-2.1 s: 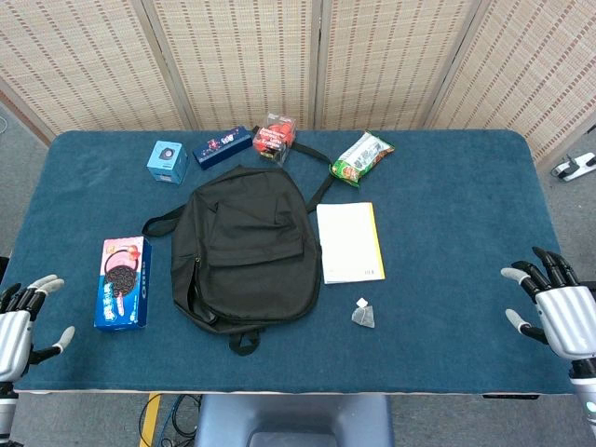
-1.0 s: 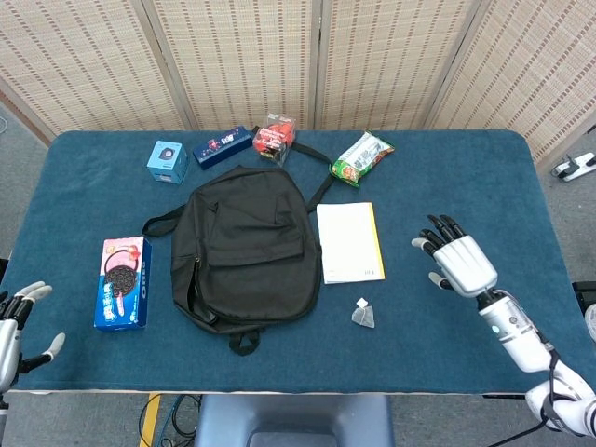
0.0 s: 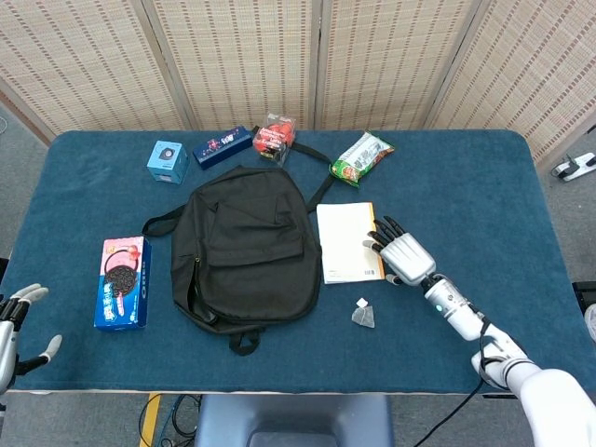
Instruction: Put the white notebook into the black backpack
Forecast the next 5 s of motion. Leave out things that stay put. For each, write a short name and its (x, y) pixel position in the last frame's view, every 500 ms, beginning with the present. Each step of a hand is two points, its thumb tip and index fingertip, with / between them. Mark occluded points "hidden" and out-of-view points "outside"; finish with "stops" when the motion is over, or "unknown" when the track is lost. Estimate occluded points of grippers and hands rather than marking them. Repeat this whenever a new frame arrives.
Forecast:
white notebook: (350, 242) (350, 242) (349, 241) (343, 237) (333, 227) (331, 224) (329, 222) (334, 222) (351, 222) (390, 214) (416, 212)
left hand: (60, 337)/(48, 291) (59, 338)/(47, 291) (61, 339)/(48, 292) (60, 339)/(48, 292) (61, 340)/(48, 293) (62, 339)/(51, 293) (61, 340)/(50, 293) (68, 333)/(59, 286) (89, 316)/(87, 268) (143, 304)/(154, 259) (194, 305)/(214, 266)
right hand: (386, 277)/(364, 243) (384, 277)/(361, 245) (382, 277)/(359, 249) (372, 276)/(348, 247) (357, 264)/(337, 243) (349, 261)/(331, 238) (345, 261)/(334, 243) (352, 249)/(348, 238) (371, 232)/(370, 219) (415, 223)/(415, 209) (445, 226)/(445, 212)

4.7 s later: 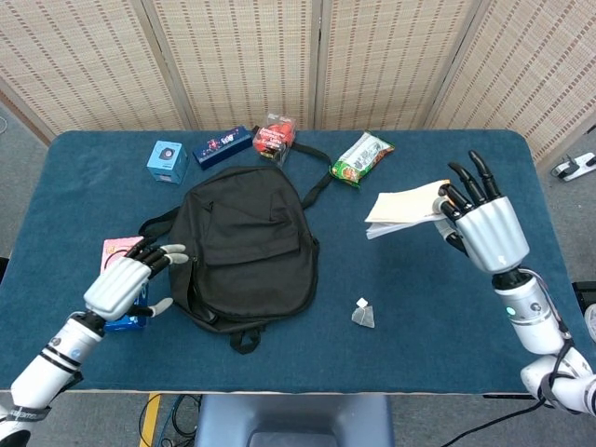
white notebook: (409, 208) (421, 215) (426, 219) (429, 221) (429, 222) (402, 239) (351, 274) (298, 293) (263, 287) (259, 281) (266, 294)
left hand: (170, 301)/(187, 258) (210, 309)/(232, 271) (220, 316)/(247, 276) (227, 311)/(247, 279) (229, 297)/(236, 277) (223, 274)/(221, 260) (215, 249)/(209, 235) (209, 236)/(203, 223) (206, 233)/(199, 220) (202, 232)/(196, 220) (198, 229)/(192, 218)
right hand: (437, 222)/(437, 207) (450, 229)/(450, 215) (455, 235)/(455, 221) (458, 238)/(458, 223) (457, 239)/(457, 225) (434, 257)/(433, 243) (390, 289)/(384, 274) (329, 298)/(321, 284) (286, 286)/(277, 274) (281, 292)/(270, 279) (289, 312)/(279, 298)

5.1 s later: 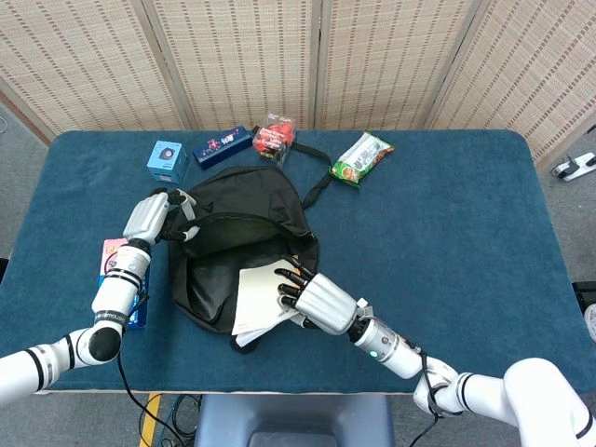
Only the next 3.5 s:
white notebook: (267, 298) (259, 277) (250, 268) (248, 263) (246, 261) (249, 262) (250, 263) hidden
left hand: (197, 228)/(192, 218) (194, 227)/(188, 217) (192, 224)/(186, 214) (190, 224)/(185, 214) (192, 229)/(186, 219) (191, 240)/(186, 227) (189, 256)/(191, 224) (156, 261)/(156, 218)
right hand: (291, 316)/(280, 302) (282, 294)/(271, 280) (274, 285)/(261, 272) (274, 280)/(261, 266) (273, 281)/(256, 263) (293, 287)/(255, 252) (345, 300)/(303, 260) (395, 299)/(363, 247)

